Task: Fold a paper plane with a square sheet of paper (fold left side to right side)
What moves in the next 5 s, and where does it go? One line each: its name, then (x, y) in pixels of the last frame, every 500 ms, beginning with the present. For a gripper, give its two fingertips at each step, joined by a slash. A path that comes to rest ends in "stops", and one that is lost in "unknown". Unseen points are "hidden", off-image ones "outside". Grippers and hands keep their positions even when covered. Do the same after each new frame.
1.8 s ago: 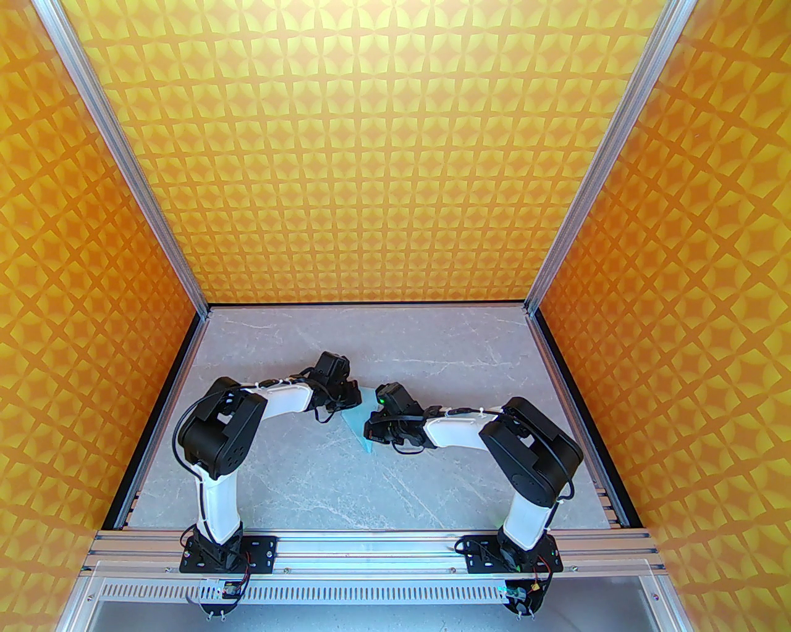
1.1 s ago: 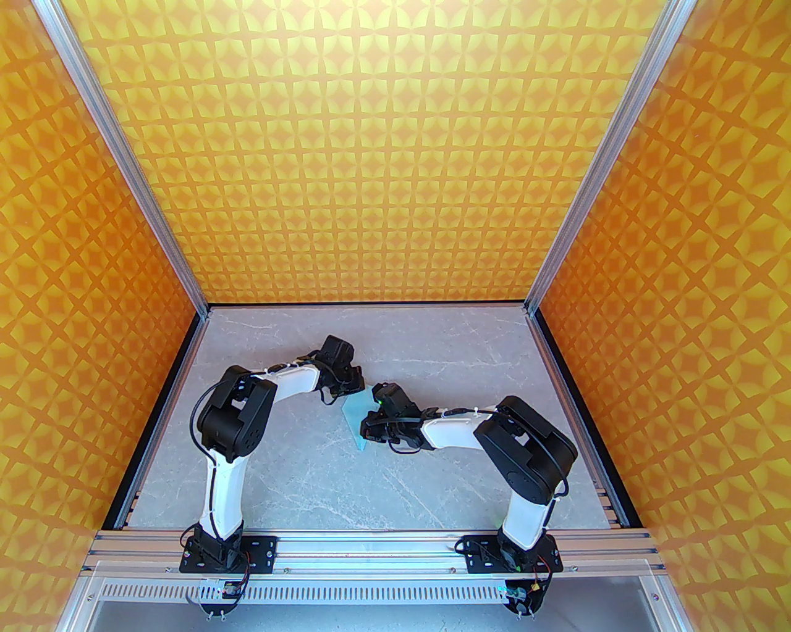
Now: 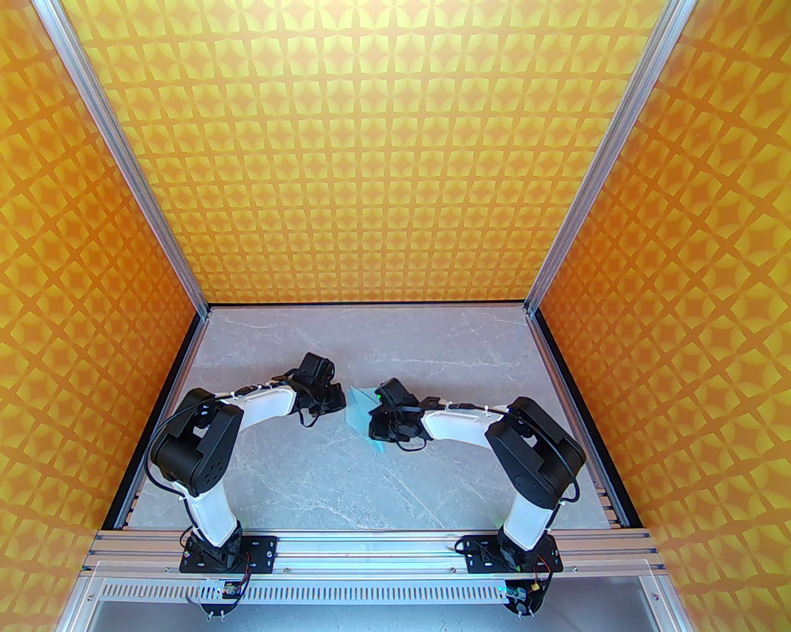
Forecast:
light blue paper: (366, 414) (368, 411) (366, 410) (361, 405) (355, 401) (352, 400) (355, 413) (367, 422) (371, 421) stops
left gripper: (344, 405)/(344, 409) (352, 416)/(352, 420) (360, 412)/(360, 416) (357, 408)/(357, 412) (354, 404)/(354, 407) (363, 403)/(362, 406) (415, 411)/(414, 416) (402, 414)/(401, 420) (371, 425)/(370, 430) (359, 431)/(359, 434) (362, 430)/(362, 434)
right gripper: (372, 432)/(372, 436) (378, 426)/(378, 430) (376, 426)/(376, 430) (393, 423)/(392, 426) (409, 420)/(408, 423) (426, 419)/(425, 422) (442, 426)/(440, 429) (430, 428)/(429, 432) (402, 431)/(402, 435) (387, 433)/(387, 437) (384, 432)/(384, 436)

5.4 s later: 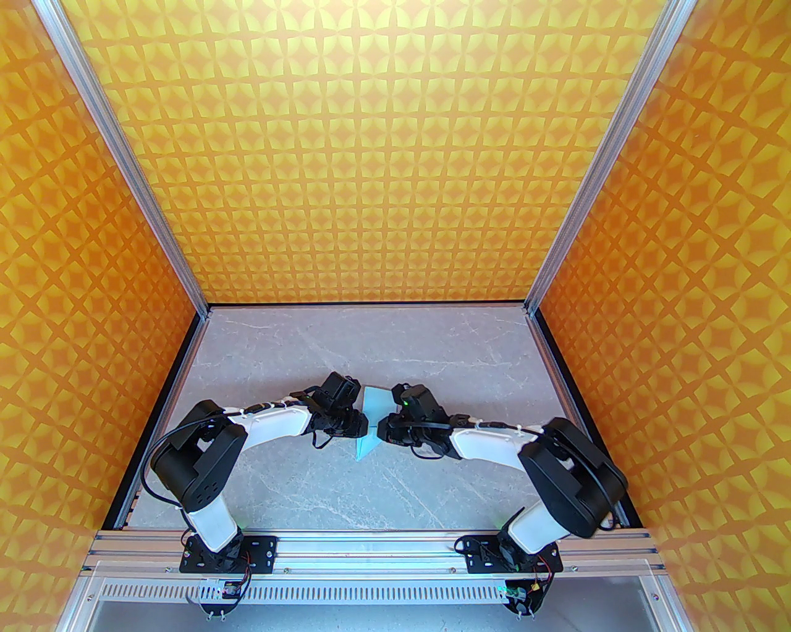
right gripper: (382, 432)/(382, 436) (377, 433)/(377, 437) (376, 433)/(376, 437) (378, 427)/(378, 431) (374, 431)/(374, 434) (374, 431)/(374, 434) (374, 431)/(374, 434) (384, 427)/(384, 431) (386, 423)/(386, 427) (387, 420)/(387, 423) (388, 416)/(388, 420)

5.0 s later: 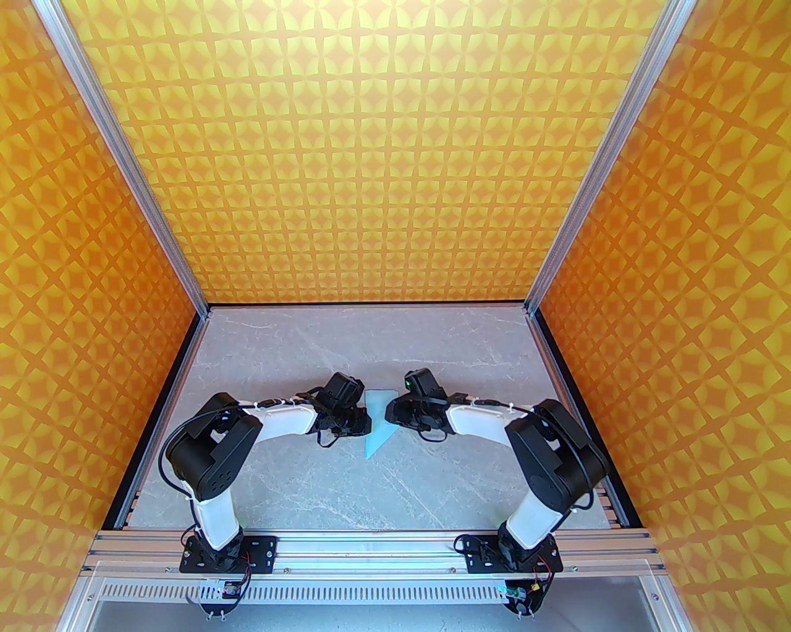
right gripper: (388, 416)/(388, 420) (388, 413)/(388, 416) (388, 408)/(388, 411) (386, 397)/(386, 401) (388, 409)/(388, 413) (392, 414)/(392, 418) stops

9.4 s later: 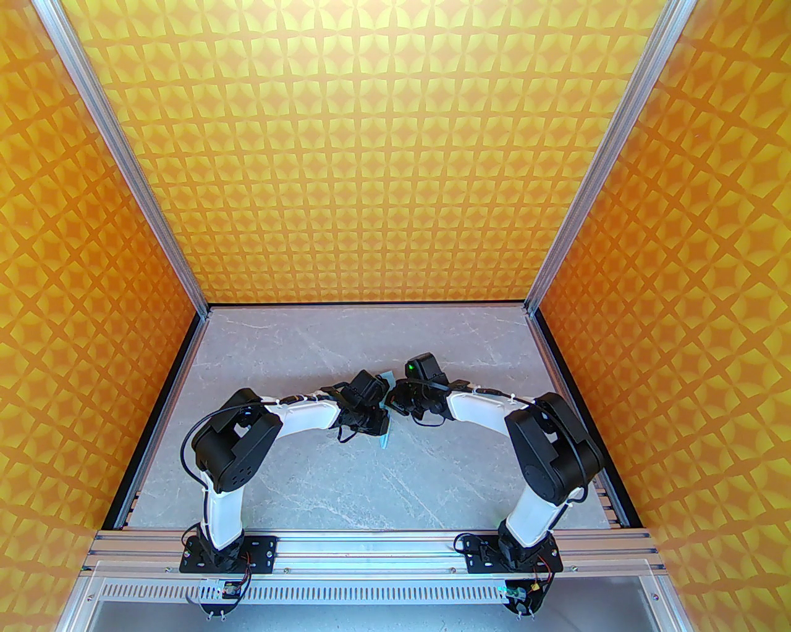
left gripper: (384, 428)/(384, 432) (381, 425)/(381, 429) (377, 423)/(377, 426) (376, 416)/(376, 420) (375, 407)/(375, 411) (377, 407)/(377, 411) (381, 410)/(381, 414) (385, 413)/(385, 417) (386, 414)/(386, 417) (379, 415)/(379, 418) (383, 420)/(383, 423)

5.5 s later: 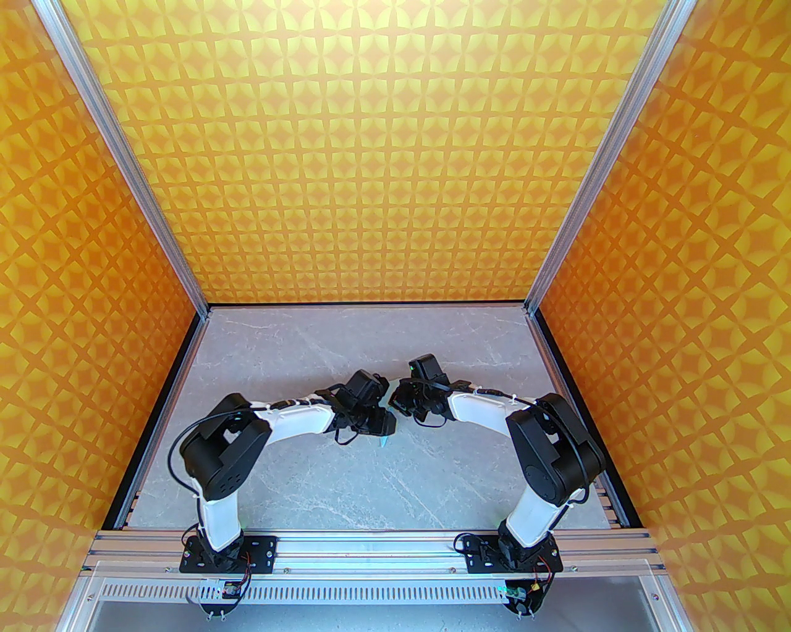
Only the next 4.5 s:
left gripper: (391, 427)/(391, 431) (389, 425)/(389, 429) (387, 424)/(387, 427) (385, 422)/(385, 425) (380, 420)/(380, 424) (381, 418)/(381, 422) (381, 418)/(381, 422) (381, 418)/(381, 422) (381, 415)/(381, 418) (382, 411)/(382, 415)

